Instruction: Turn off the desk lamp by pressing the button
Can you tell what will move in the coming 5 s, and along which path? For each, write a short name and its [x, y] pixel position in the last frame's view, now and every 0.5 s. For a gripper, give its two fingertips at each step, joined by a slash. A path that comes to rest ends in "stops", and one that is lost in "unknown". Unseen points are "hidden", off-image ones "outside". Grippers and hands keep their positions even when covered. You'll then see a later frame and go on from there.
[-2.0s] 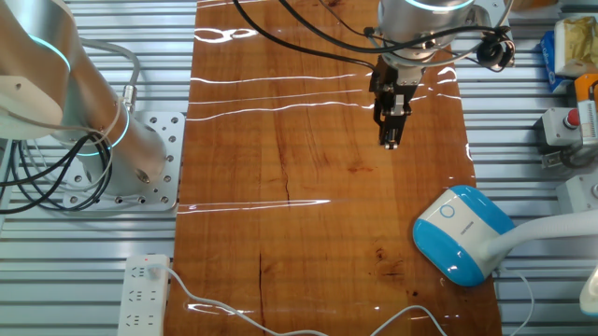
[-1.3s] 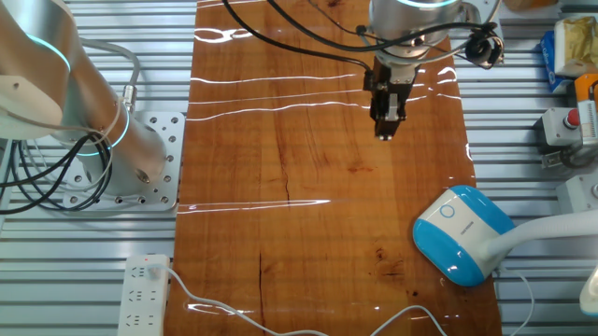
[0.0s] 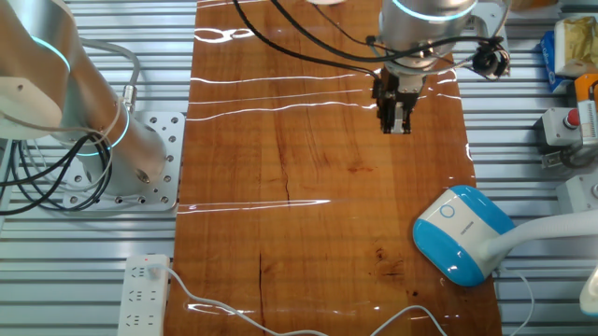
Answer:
gripper: [385, 131]/[385, 131] [411, 165]/[411, 165] [438, 199]/[438, 199] [439, 197]/[439, 197] [437, 197]/[437, 197] [433, 199]/[433, 199] [432, 207]/[432, 207] [432, 208]/[432, 208] [433, 216]/[433, 216] [437, 215]/[437, 215] [445, 216]/[445, 216]

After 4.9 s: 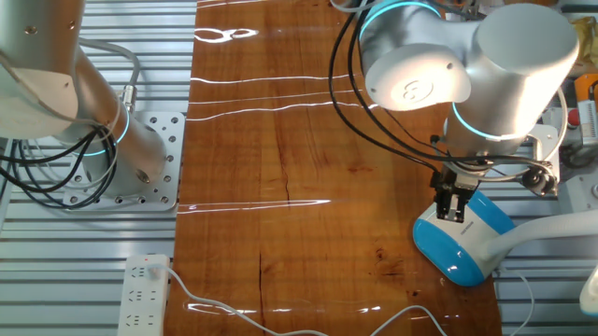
gripper: [443, 216]/[443, 216] [447, 216]/[447, 216] [446, 216]/[446, 216] [446, 216]/[446, 216] [447, 216]/[447, 216] [449, 216]/[449, 216] stops

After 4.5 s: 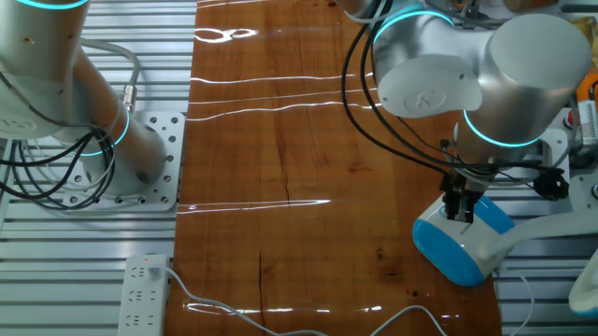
gripper: [451, 215]/[451, 215] [452, 215]/[452, 215] [452, 214]/[452, 214] [448, 215]/[448, 215] [453, 213]/[453, 213] [451, 214]/[451, 214] [449, 216]/[449, 216] [449, 217]/[449, 217] [454, 211]/[454, 211] [456, 191]/[456, 191] [447, 174]/[447, 174]

